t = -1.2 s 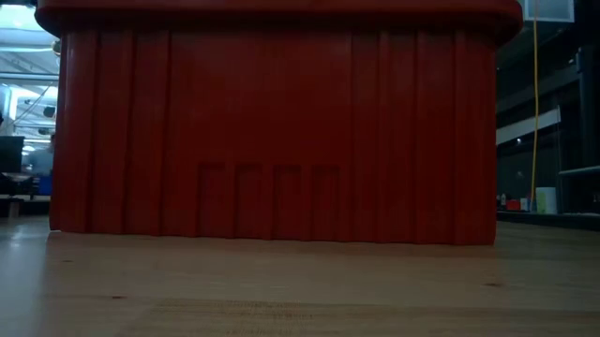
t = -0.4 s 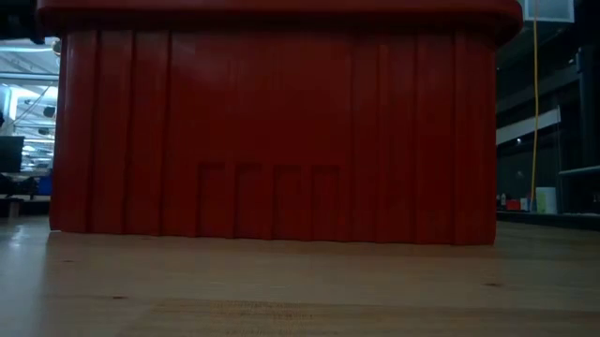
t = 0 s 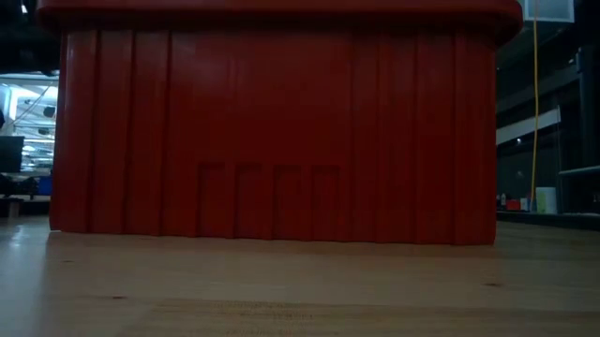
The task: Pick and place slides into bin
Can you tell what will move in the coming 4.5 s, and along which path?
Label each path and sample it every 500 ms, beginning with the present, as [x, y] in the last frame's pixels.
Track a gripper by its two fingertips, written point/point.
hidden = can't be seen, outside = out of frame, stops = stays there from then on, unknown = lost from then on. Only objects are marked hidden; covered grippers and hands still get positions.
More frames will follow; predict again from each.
left gripper: [183, 98]/[206, 89] [197, 108]/[220, 98] stops
right gripper: outside outside [441, 70]/[417, 61] [422, 103]/[398, 94] [408, 122]/[384, 112] [400, 129]/[377, 120] stops

